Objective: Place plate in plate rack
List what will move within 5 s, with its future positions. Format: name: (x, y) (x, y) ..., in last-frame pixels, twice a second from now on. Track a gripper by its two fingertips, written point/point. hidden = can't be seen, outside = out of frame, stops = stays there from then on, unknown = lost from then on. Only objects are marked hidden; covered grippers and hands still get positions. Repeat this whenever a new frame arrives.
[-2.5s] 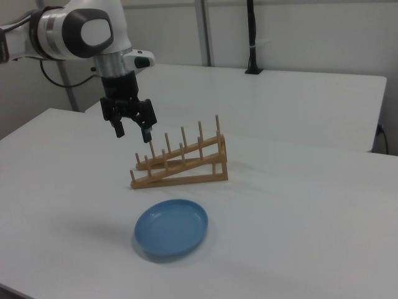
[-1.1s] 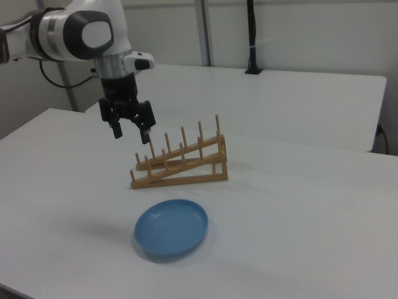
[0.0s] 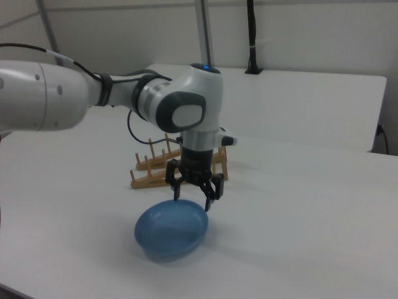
blue plate: (171, 227) (171, 227) (171, 227) (171, 225) (173, 222) (175, 219) (175, 219) (175, 219) (175, 219) (175, 219) (175, 216)
gripper: (206, 209)/(178, 199) (211, 225)/(189, 218) (213, 231)/(194, 226) (207, 234)/(201, 232) (208, 226)/(203, 224) (205, 165)/(205, 165) (206, 178)/(201, 177) (225, 209)/(195, 204) (222, 226)/(198, 221) (212, 227)/(197, 223) (206, 225)/(201, 224)

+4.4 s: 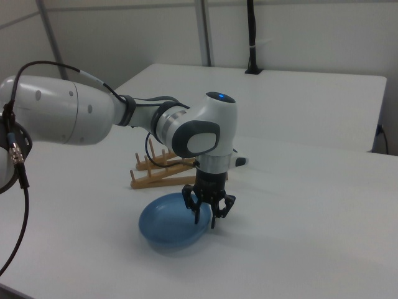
blue plate: (175, 219) (175, 216) (175, 213) (178, 214) (178, 214) (178, 214) (178, 213) (178, 211) (179, 208) (185, 185) (194, 154)
gripper: (213, 227)/(198, 223) (206, 225)/(201, 224) (209, 214)/(205, 213) (219, 159)/(219, 159) (217, 196)/(200, 189) (220, 219)/(201, 207) (216, 223)/(204, 216) (211, 220)/(207, 218) (210, 217)/(207, 215) (218, 205)/(216, 204) (234, 163)/(232, 163)

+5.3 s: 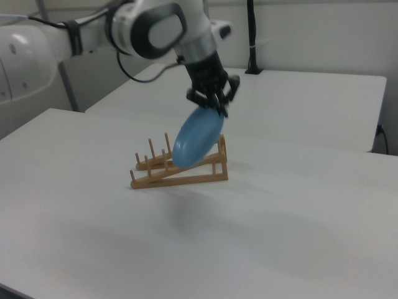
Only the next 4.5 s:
blue plate: (198, 136) (196, 96) (184, 104) (171, 111) (173, 113) (175, 114) (176, 116) (175, 127) (175, 132) (175, 136)
gripper: (226, 113)/(224, 114) (211, 66)/(209, 67) (191, 73)/(190, 75) (178, 85)/(177, 86) (181, 90)/(180, 91) (182, 84)/(181, 85) (183, 89)/(182, 90) (182, 103)/(181, 104) (186, 99)/(174, 112) (164, 106)/(143, 114)

